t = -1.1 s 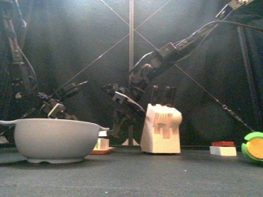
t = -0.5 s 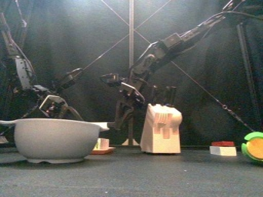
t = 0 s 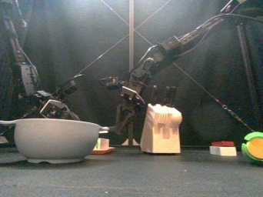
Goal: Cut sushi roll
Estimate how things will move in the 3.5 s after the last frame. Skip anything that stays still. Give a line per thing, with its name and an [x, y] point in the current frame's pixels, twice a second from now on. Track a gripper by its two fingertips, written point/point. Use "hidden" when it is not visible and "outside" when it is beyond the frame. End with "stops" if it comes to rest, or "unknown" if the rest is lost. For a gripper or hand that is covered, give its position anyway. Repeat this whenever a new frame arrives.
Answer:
toy knife with white blade: [103, 130] [103, 134] [103, 135] [103, 135] [103, 138] [104, 144] [104, 145] [104, 146]
robot's left gripper: [82, 126]/[82, 126] [84, 132]/[83, 132] [83, 132]/[83, 132] [82, 131]/[82, 131] [83, 134]/[82, 134] [82, 140]/[82, 140] stops
robot's right gripper: [119, 126]/[122, 127] [119, 129]/[122, 130] [120, 130]/[122, 131] [119, 130]/[122, 131] [120, 133]/[122, 134] [120, 140]/[123, 141] [121, 144]/[123, 144] [120, 143]/[122, 143]

